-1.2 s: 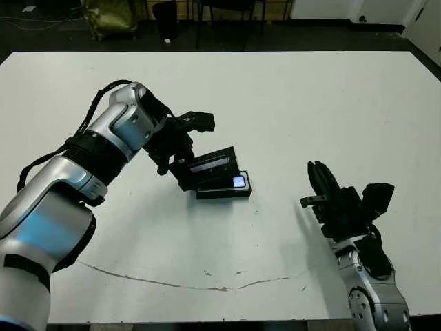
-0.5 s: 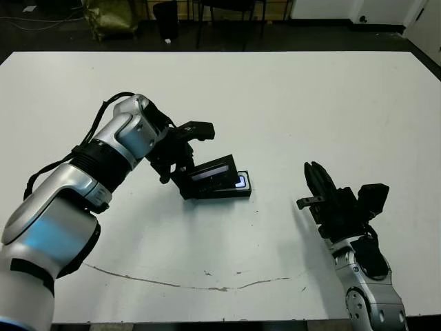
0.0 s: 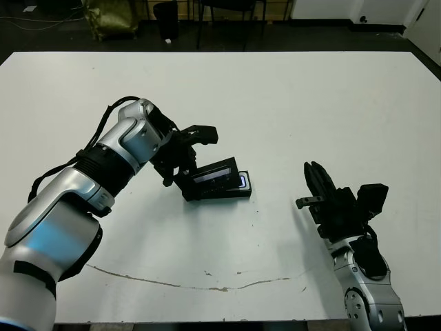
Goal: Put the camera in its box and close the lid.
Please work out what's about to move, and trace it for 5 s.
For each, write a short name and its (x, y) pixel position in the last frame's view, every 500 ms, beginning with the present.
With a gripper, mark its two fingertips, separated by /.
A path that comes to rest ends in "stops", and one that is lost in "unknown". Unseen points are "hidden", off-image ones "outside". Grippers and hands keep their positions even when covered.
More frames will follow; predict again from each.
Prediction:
black box lid: (214, 177) (217, 178) (224, 178) (228, 180) (229, 181) (224, 184) stops
left gripper: (195, 199)/(194, 179) (198, 199)/(198, 180) (206, 198)/(205, 179) (211, 199)/(209, 179) (212, 200)/(210, 181) (235, 210)/(233, 175) (241, 209)/(238, 172) (243, 205)/(239, 170) (246, 202)/(240, 169) (246, 200)/(240, 164) (246, 198)/(239, 159)

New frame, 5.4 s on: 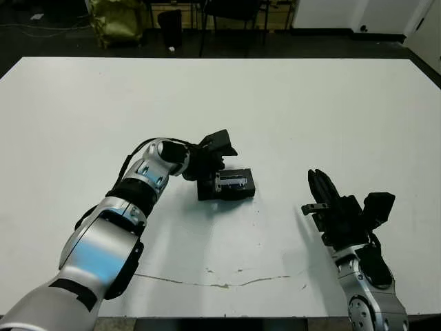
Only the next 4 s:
left gripper: (245, 197)/(238, 155) (248, 190)/(235, 154) (252, 183)/(232, 154) (251, 170)/(225, 146) (250, 161)/(216, 141) (242, 156)/(211, 142) (223, 150)/(210, 146) (191, 143)/(182, 141) (160, 136)/(154, 136)

